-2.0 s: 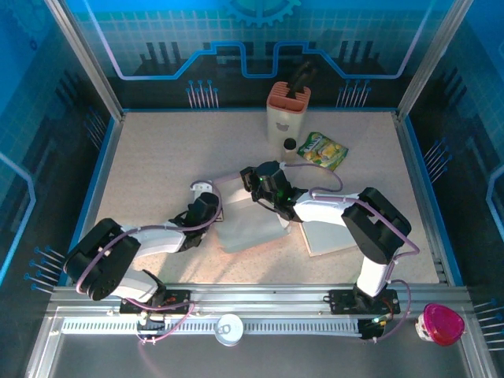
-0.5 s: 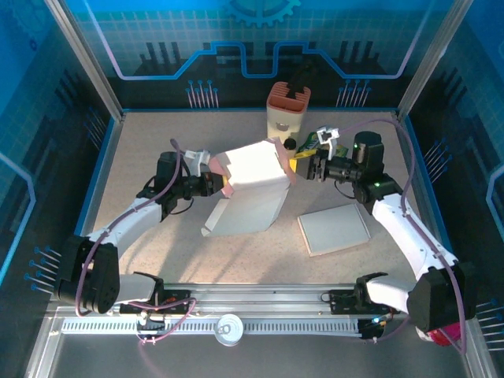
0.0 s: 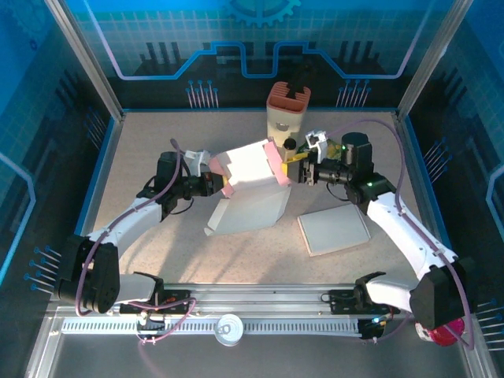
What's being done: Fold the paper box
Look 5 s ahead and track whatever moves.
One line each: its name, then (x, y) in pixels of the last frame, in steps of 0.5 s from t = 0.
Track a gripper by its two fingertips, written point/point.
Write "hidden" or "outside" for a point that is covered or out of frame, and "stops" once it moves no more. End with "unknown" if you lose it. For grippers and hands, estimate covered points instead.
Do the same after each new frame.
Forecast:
pink and white paper box: (249, 187) (249, 187) (252, 187) (257, 189) (260, 190) (261, 192) (258, 197) (250, 206) (243, 210) (240, 209) (239, 210)
robot's left gripper: (226, 180)/(226, 180) (225, 181)/(226, 181) (227, 182)/(227, 182) (226, 182)/(226, 182) (226, 185)/(226, 185) (226, 185)/(227, 185) (224, 185)/(224, 185) (220, 199)/(221, 199) (218, 201)/(222, 201) (217, 200)/(217, 200) (208, 202)/(215, 200)
robot's right gripper: (283, 166)/(288, 161) (279, 164)/(288, 158) (276, 164)/(286, 157) (284, 159)/(287, 157) (286, 157)/(287, 156) (288, 157)/(289, 157) (286, 161)/(286, 161) (276, 179)/(277, 179) (275, 184)/(276, 183) stops

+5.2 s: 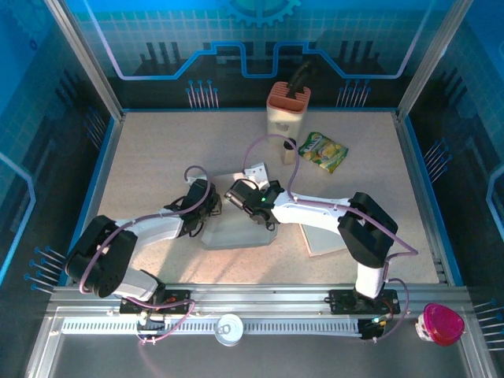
pink and white paper box: (239, 210) (242, 213) (242, 213) (245, 214) (251, 209) (254, 202) (261, 197) (254, 191) stops
robot's left gripper: (208, 201)/(215, 200) (211, 198)/(222, 197) (214, 197)/(214, 197) (206, 197)/(218, 195) (197, 196)/(208, 193) (192, 196)/(202, 192) (188, 200)/(198, 197) (209, 216)/(214, 214) (221, 214)/(225, 212) (227, 219)/(230, 218) (229, 218)/(231, 216)
robot's right gripper: (272, 185)/(273, 185) (273, 185)/(273, 185) (273, 185)/(273, 185) (276, 187)/(276, 187) (283, 189)/(283, 189) (288, 201)/(289, 201) (290, 216)/(290, 216) (279, 211)/(290, 224) (280, 184)/(291, 191) (296, 195)/(301, 196) (289, 194)/(293, 195)

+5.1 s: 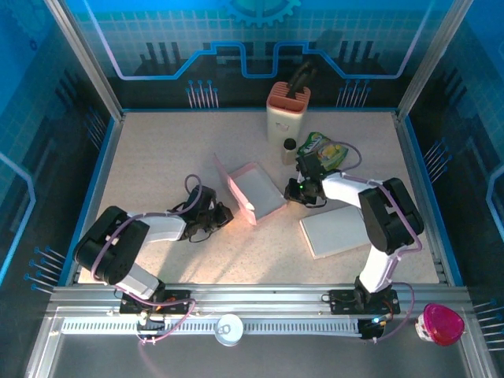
pink and white paper box: (251, 191) (247, 194) (247, 190) (247, 190) (241, 193) (238, 192) (236, 189) (236, 189) (236, 188) (238, 186) (241, 183)
robot's left gripper: (229, 217)/(231, 216) (230, 216)/(231, 215) (225, 208)/(227, 207) (220, 198)/(222, 197) (221, 182)/(223, 181) (214, 170)/(222, 167) (185, 170)/(197, 166) (193, 197)/(207, 196) (195, 190)/(206, 189) (201, 184)/(205, 184) (203, 184)/(204, 184)
robot's right gripper: (288, 196)/(292, 197) (278, 205)/(281, 207) (272, 211)/(276, 212) (264, 217)/(268, 219) (242, 224)/(247, 228) (241, 218)/(251, 223) (277, 167)/(291, 164) (264, 170)/(276, 160) (257, 162)/(264, 154) (256, 162)/(261, 156) (258, 162)/(266, 153)

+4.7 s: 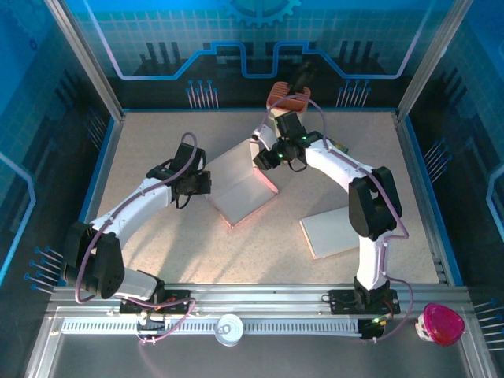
robot's left gripper: (202, 184)/(204, 184) (207, 184)/(207, 184) (213, 187)/(213, 187) (213, 186)/(213, 186) (212, 185)/(213, 185) (209, 175)/(209, 175) (209, 165)/(209, 165) (206, 166)/(206, 166) (207, 173)/(207, 173) (213, 180)/(213, 180) (213, 184)/(213, 184)
robot's right gripper: (256, 162)/(262, 155) (260, 160)/(271, 148) (262, 159)/(271, 147) (265, 157)/(270, 152) (267, 154)/(268, 153) (268, 157)/(268, 157) (268, 158)/(268, 158) (260, 158)/(260, 158) (261, 168)/(261, 168) (255, 182)/(270, 183) (258, 196)/(273, 200)

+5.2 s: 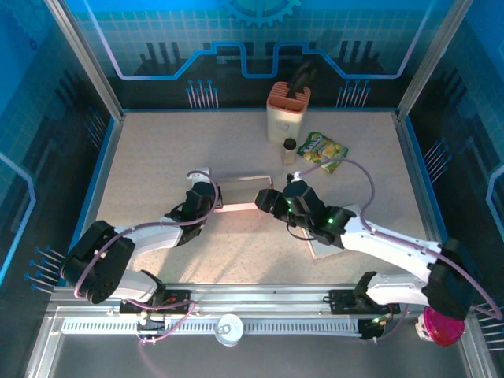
robot's left gripper: (212, 185)/(212, 185) (212, 187)/(212, 187) (213, 188)/(213, 188) (206, 200)/(215, 199) (195, 215)/(210, 211) (202, 211)/(215, 205) (213, 204)/(220, 201) stops
robot's right gripper: (259, 197)/(274, 204) (248, 179)/(256, 193) (248, 180)/(250, 187) (249, 191)/(249, 191) (252, 200)/(252, 201) (252, 206)/(253, 207) (252, 209)/(253, 210) (256, 212)/(263, 222) (274, 186)/(289, 191) (268, 191)/(280, 192) (267, 194)/(275, 194)

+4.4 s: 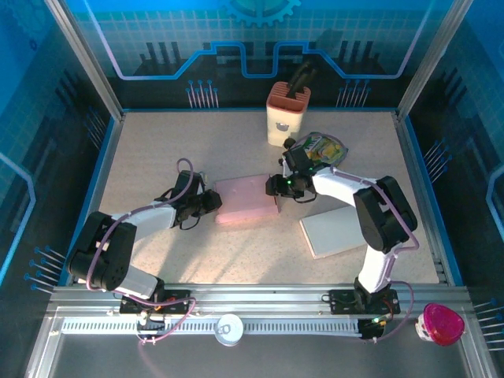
pink and white paper box: (246, 199) (246, 200) (247, 201) (246, 204) (244, 203) (243, 202) (243, 198) (244, 196) (255, 196) (260, 197) (261, 199)
robot's left gripper: (215, 203)/(219, 201) (215, 203)/(219, 201) (214, 205)/(219, 203) (216, 206)/(218, 205) (218, 207)/(219, 206) (213, 207)/(214, 207) (213, 206)/(215, 205) (216, 198)/(222, 198) (244, 216)/(251, 226) (249, 209)/(255, 222) (253, 208)/(256, 216)
robot's right gripper: (269, 191)/(282, 192) (267, 194)/(275, 194) (267, 195)/(275, 195) (269, 200)/(278, 201) (270, 196)/(284, 199) (263, 195)/(276, 198) (257, 190)/(263, 194) (259, 189)/(263, 193) (272, 186)/(275, 192) (278, 194)/(281, 200) (278, 192)/(281, 200)

